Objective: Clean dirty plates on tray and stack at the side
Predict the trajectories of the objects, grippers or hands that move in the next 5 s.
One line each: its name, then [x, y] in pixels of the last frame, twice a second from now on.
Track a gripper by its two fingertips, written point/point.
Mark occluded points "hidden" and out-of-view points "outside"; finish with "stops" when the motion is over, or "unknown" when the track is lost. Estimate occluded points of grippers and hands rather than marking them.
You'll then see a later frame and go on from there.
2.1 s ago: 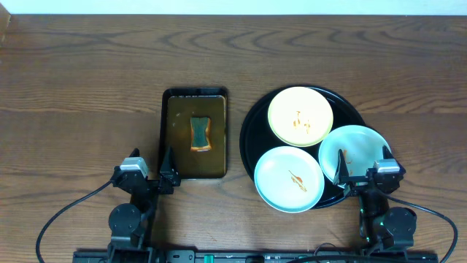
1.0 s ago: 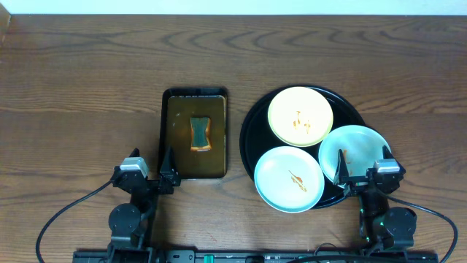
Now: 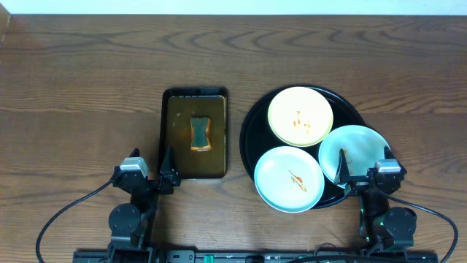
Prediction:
robot's left gripper: [138, 150]/[169, 149] [139, 156]/[170, 154] [138, 150]/[170, 147] [146, 148]/[177, 144] [157, 129]/[188, 125] [184, 136]/[210, 136] [188, 141]/[211, 140] [189, 131]/[210, 131] [197, 136]/[211, 136] [195, 132]/[211, 133] [196, 136]/[203, 136]
robot's right gripper: [342, 150]/[382, 148] [341, 152]/[380, 152] [336, 162]/[373, 162] [315, 167]/[346, 170] [318, 179]/[338, 185] [317, 186]/[329, 190] [312, 185]/[325, 189] [313, 185]/[323, 189] [310, 183]/[326, 189] [305, 181]/[330, 191] [308, 183]/[327, 191]

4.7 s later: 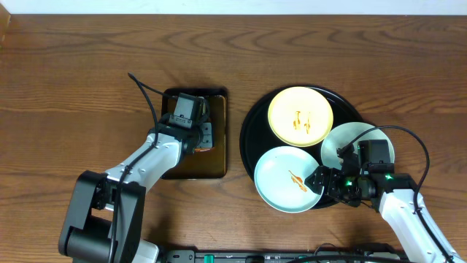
green and orange sponge: [203, 135] [202, 135] [207, 134] [216, 133] [225, 132] [266, 144] [299, 163] [303, 176] [293, 169] [275, 152] [254, 147]
robot's left gripper: [195, 133]/[210, 133] [199, 136]/[200, 136] [196, 135]/[198, 135] [202, 134]/[203, 134] [216, 133]/[217, 133] [266, 134]/[267, 134] [299, 165]/[300, 165] [301, 179]/[302, 179] [287, 170]/[288, 170] [271, 155]/[272, 155] [244, 144]/[245, 144]
robot's right gripper: [306, 181]/[329, 191] [310, 184]/[327, 191] [315, 188]/[325, 193] [320, 185]/[320, 185] [319, 180]/[319, 180] [315, 181]/[315, 181] [315, 180]/[315, 180] [315, 180]/[315, 180] [314, 181]/[314, 181] [313, 183]/[316, 184] [310, 184]/[314, 185]

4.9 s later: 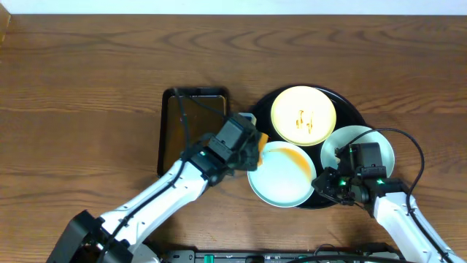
green and orange sponge: [258, 148] [234, 140] [211, 132] [206, 130] stops
light blue plate: [282, 174] [285, 173] [288, 171] [292, 180] [291, 180] [294, 175] [300, 164] [306, 152] [314, 145] [313, 128] [310, 120]
robot's left gripper: [252, 150]/[253, 150] [205, 132]/[207, 132] stops
robot's right gripper: [312, 183]/[315, 185] [311, 183]/[311, 183] [319, 171]/[319, 171] [338, 145]/[338, 145] [321, 182]/[335, 187] [316, 190]/[319, 192] [315, 186]/[315, 186] [337, 156]/[337, 156] [354, 141]/[354, 141] [340, 126]/[340, 126] [335, 119]/[335, 119]

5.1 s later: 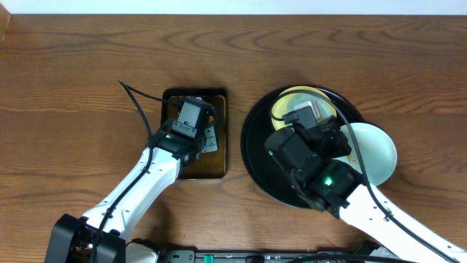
green and orange sponge: [206, 130] [206, 130] [205, 131] [205, 133] [205, 133] [205, 133] [205, 133] [206, 132] [236, 139] [278, 154] [292, 164]
light blue plate: [310, 120] [364, 114] [410, 119] [425, 134] [415, 136] stops
light blue plate: [360, 155] [360, 155] [360, 155] [360, 155] [360, 155] [359, 155] [355, 147] [338, 142] [310, 158] [296, 172] [295, 174]
robot's left gripper: [203, 135]/[204, 134] [203, 135]/[204, 134] [203, 135]/[204, 135] [202, 137]/[203, 137] [202, 137]/[203, 137] [202, 138]/[203, 138] [201, 139]/[203, 138] [202, 138]/[203, 138] [225, 140]/[227, 141] [273, 156]/[274, 157] [297, 181]/[299, 182]
robot's right gripper: [333, 119]/[333, 119] [381, 113]/[381, 113] [457, 143]/[457, 143] [456, 160]/[456, 160] [405, 156]/[412, 164] [392, 162]/[400, 170] [378, 164]/[379, 164] [375, 154]/[375, 154] [336, 165]/[336, 165] [326, 184]/[326, 184] [326, 184]/[326, 184]

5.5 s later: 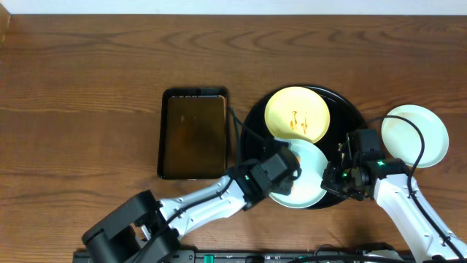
green and orange sponge: [290, 170] [301, 171] [304, 182] hidden hidden hidden hidden [199, 129] stops
light blue plate: [295, 173] [295, 173] [296, 173] [295, 171] [295, 168] [299, 158] [306, 144] [312, 129] [319, 130] [326, 142] [333, 155]
yellow plate: [297, 116] [297, 116] [298, 115] [304, 116] [310, 117] stops
robot's left gripper: [283, 171]/[285, 171] [295, 171]/[296, 171] [300, 184]/[301, 184] [275, 158]/[276, 158] [250, 141]/[251, 141] [205, 134]/[206, 134] [196, 131]/[197, 131] stops
robot's right gripper: [326, 184]/[326, 184] [326, 184]/[326, 184] [327, 184]/[327, 184] [326, 184]/[326, 184] [326, 183]/[326, 183] [324, 172]/[324, 172] [346, 142]/[346, 142] [346, 122]/[346, 122] [342, 114]/[342, 114] [357, 134]/[365, 134] [361, 135]/[374, 137]

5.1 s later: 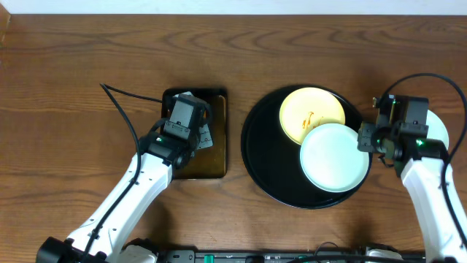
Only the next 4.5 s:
light blue plate: [334, 157] [331, 160] [328, 164] [319, 168] [308, 166] [301, 161] [319, 122] [325, 121] [319, 123] [325, 121]
robot's right gripper: [359, 132]/[374, 134] [348, 139]/[365, 140] [349, 150]/[357, 150] [342, 162]/[345, 163] [336, 170]/[337, 170] [331, 167]/[331, 167] [353, 126]/[353, 126] [362, 115]/[362, 115] [352, 112]/[352, 112] [362, 111]/[362, 111]

